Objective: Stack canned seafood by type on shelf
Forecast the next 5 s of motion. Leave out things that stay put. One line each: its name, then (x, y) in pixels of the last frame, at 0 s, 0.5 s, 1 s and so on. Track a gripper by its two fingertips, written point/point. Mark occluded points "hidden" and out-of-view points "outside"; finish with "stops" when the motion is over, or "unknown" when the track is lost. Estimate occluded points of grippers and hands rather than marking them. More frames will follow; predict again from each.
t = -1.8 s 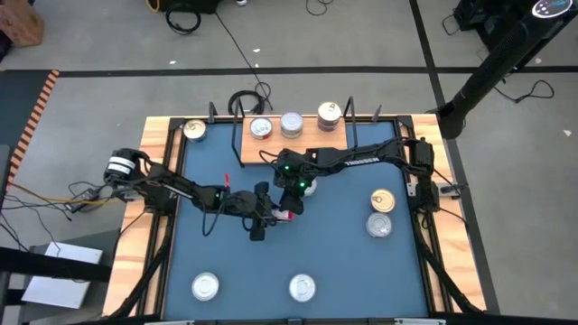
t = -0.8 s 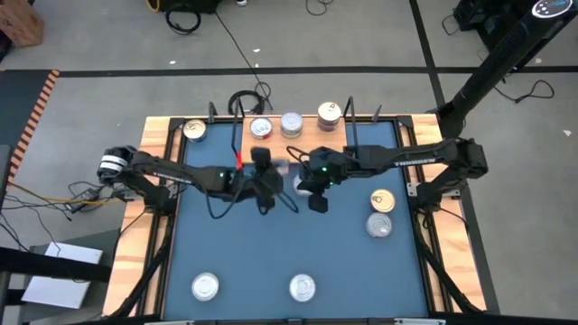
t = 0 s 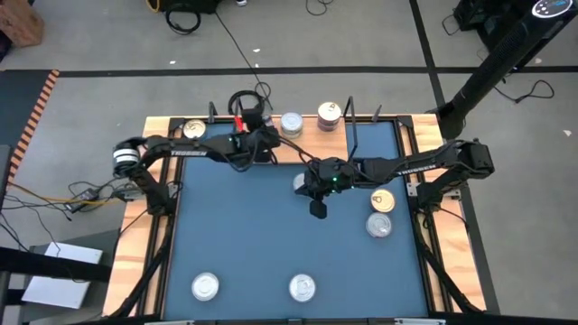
pink-labeled can with gold lid: (382, 200) (382, 200) (382, 200) (382, 200) hidden hidden hidden hidden (373, 203) (351, 209) (329, 215)
robot's left gripper: (264, 121)/(265, 128) (264, 120)/(265, 129) (264, 119)/(267, 132) (268, 119)/(271, 131) (290, 141)/(291, 142) (298, 164)/(298, 165) (285, 186)/(285, 186) (284, 196)/(284, 197) stops
robot's right gripper: (296, 193)/(296, 193) (296, 194)/(296, 194) (296, 195)/(296, 195) (296, 197)/(296, 197) (294, 200)/(294, 200) (300, 212)/(300, 212) (327, 225)/(327, 225) (368, 213)/(370, 211) (373, 210)/(377, 205) (373, 204)/(373, 204) (335, 216)/(335, 216)

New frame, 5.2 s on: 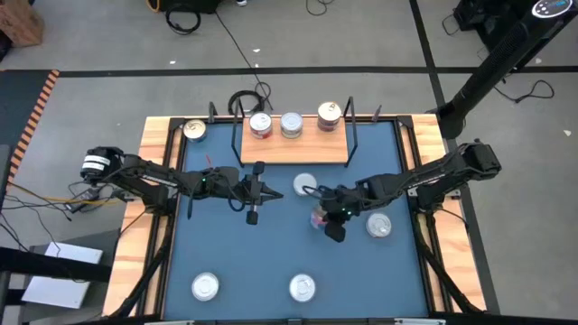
robot's right gripper: (324, 221)/(324, 221) (320, 224)/(320, 224) (322, 220)/(322, 219) (321, 216)/(322, 213) (313, 216)/(317, 205) (316, 223)/(321, 208) (312, 226)/(318, 211) (316, 224)/(322, 207) (316, 228)/(322, 210) (318, 225)/(320, 214) (318, 197)/(320, 186)

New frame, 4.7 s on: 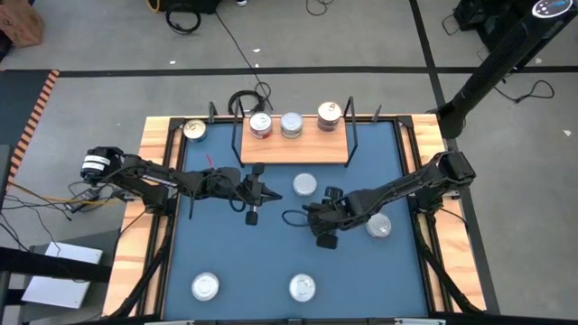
pink-labeled can with gold lid: hidden hidden hidden (320, 182) (321, 199) (322, 215) (321, 227) (313, 224) (311, 223) (311, 218) (306, 215)
plain silver can: (304, 185) (300, 189) (297, 193) stops
robot's left gripper: (282, 198)/(282, 198) (282, 198)/(282, 198) (282, 198)/(282, 198) (282, 198)/(282, 198) (282, 198)/(282, 199) (291, 205)/(291, 206) (302, 219)/(302, 220) stops
robot's right gripper: (319, 224)/(320, 213) (319, 173)/(320, 167) (319, 179)/(320, 177) (317, 187)/(319, 182) (322, 200)/(322, 200) (323, 232)/(323, 230) (339, 224)/(339, 224) (328, 233)/(329, 233) (323, 229)/(323, 229) (326, 219)/(326, 218) (317, 210)/(317, 209)

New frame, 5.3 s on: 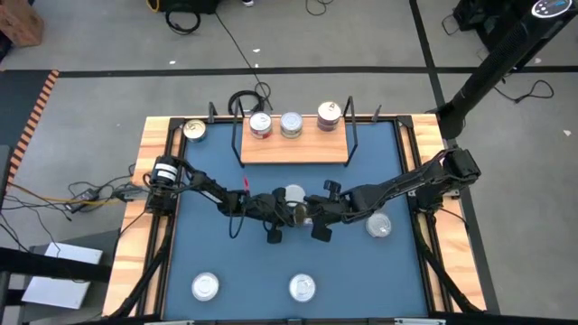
robot's right gripper: (312, 213)/(313, 212) (301, 222)/(301, 220) (302, 218)/(302, 216) (304, 214)/(305, 209) (313, 221)/(313, 220) (304, 206)/(304, 204) (309, 208)/(311, 202) (307, 226)/(312, 213) (304, 225)/(313, 208) (299, 223)/(310, 206) (300, 222)/(311, 205)

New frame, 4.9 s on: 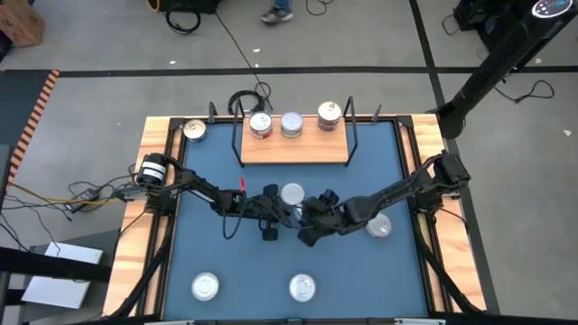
pink-labeled can with gold lid: (303, 214) (303, 214) (303, 213) (305, 201) (314, 174) (324, 145) (328, 136) (328, 137) stops
robot's left gripper: (290, 214)/(290, 214) (290, 214)/(290, 215) (285, 215)/(285, 216) (282, 214)/(282, 214) (282, 214)/(282, 214) (282, 214)/(282, 214) (282, 214)/(282, 214) (282, 214)/(282, 214) (284, 214)/(284, 214) (274, 213)/(273, 213) (261, 227)/(261, 227)
robot's right gripper: (299, 222)/(310, 206) (303, 226)/(311, 209) (303, 222)/(309, 209) (305, 221)/(308, 210) (314, 174)/(314, 163) (322, 153)/(321, 143) (328, 152)/(327, 140) (326, 154)/(326, 139) (323, 160)/(322, 145) (311, 174)/(311, 170) (307, 196)/(307, 196)

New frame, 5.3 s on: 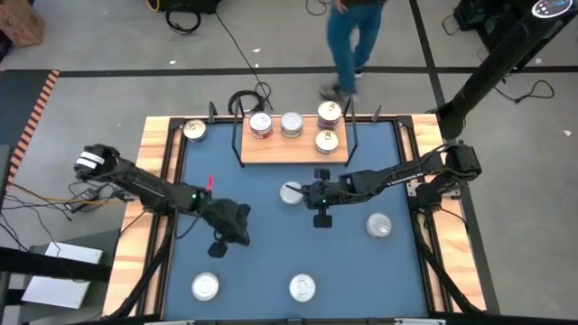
silver can with pale green label: (205, 287) (205, 287) (205, 287) (205, 287) (206, 288) (219, 267) (229, 260) (228, 261) (224, 262) (223, 262) hidden
robot's left gripper: (249, 244)/(249, 244) (222, 274)/(221, 275) (208, 270)/(207, 275) (207, 268)/(206, 273) (208, 271)/(207, 275) (220, 261)/(220, 261) (233, 249)/(233, 249) (230, 246)/(230, 248) (224, 252)/(225, 266) (217, 255)/(220, 273) (217, 258)/(218, 273)

